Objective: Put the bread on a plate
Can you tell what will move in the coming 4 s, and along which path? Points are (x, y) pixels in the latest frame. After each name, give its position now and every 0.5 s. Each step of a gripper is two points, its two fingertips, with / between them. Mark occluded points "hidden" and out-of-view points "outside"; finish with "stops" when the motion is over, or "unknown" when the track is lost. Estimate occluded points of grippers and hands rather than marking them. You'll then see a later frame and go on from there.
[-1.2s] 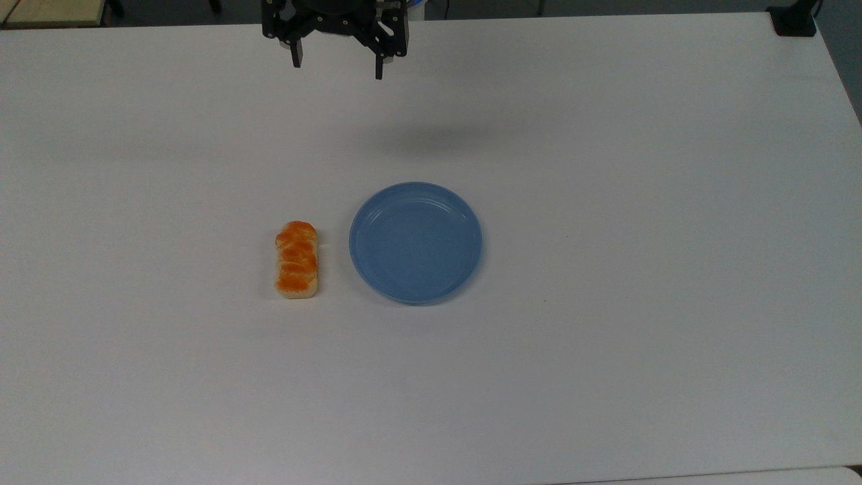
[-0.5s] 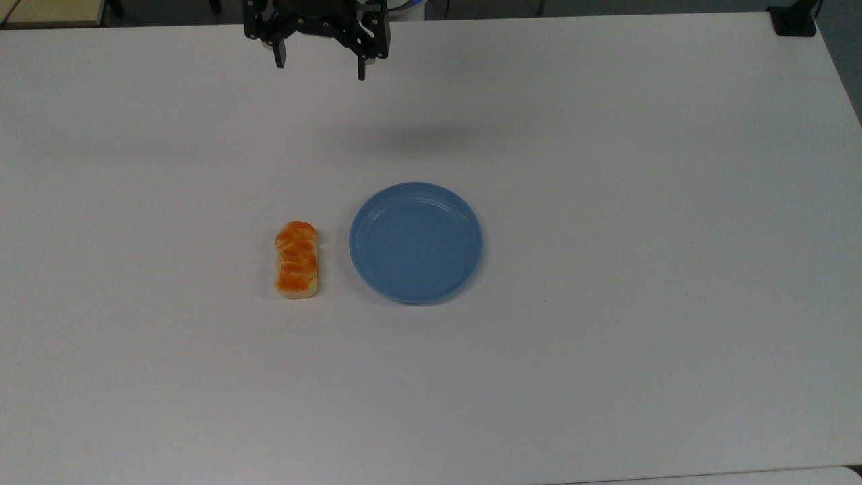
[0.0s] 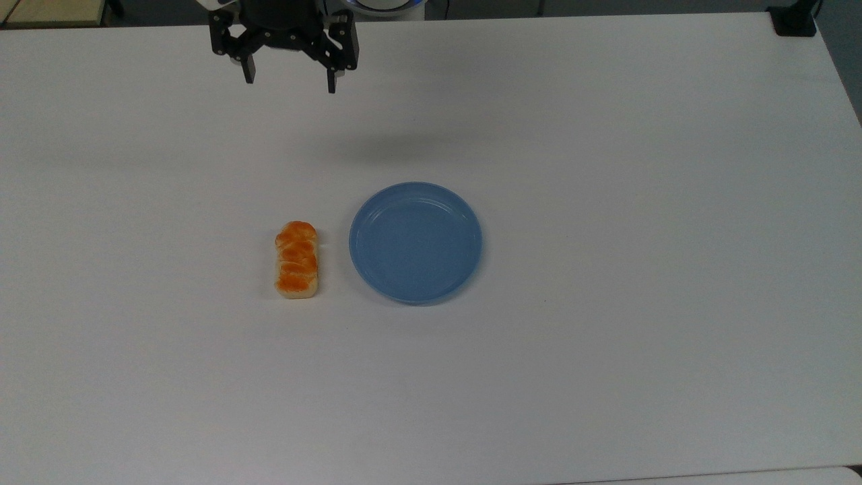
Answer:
golden bread roll: (298, 260) (298, 260) (298, 260) (295, 261) (293, 263) (312, 258) (374, 239) (407, 241) (408, 245)
gripper: (253, 79)/(327, 87) (243, 153)/(311, 160) (255, 228)/(316, 235) (256, 251)/(315, 257) (269, 271)/(306, 275) (282, 267)/(311, 270) (373, 247)/(402, 245) (391, 252)/(423, 250) (377, 252)/(437, 248)

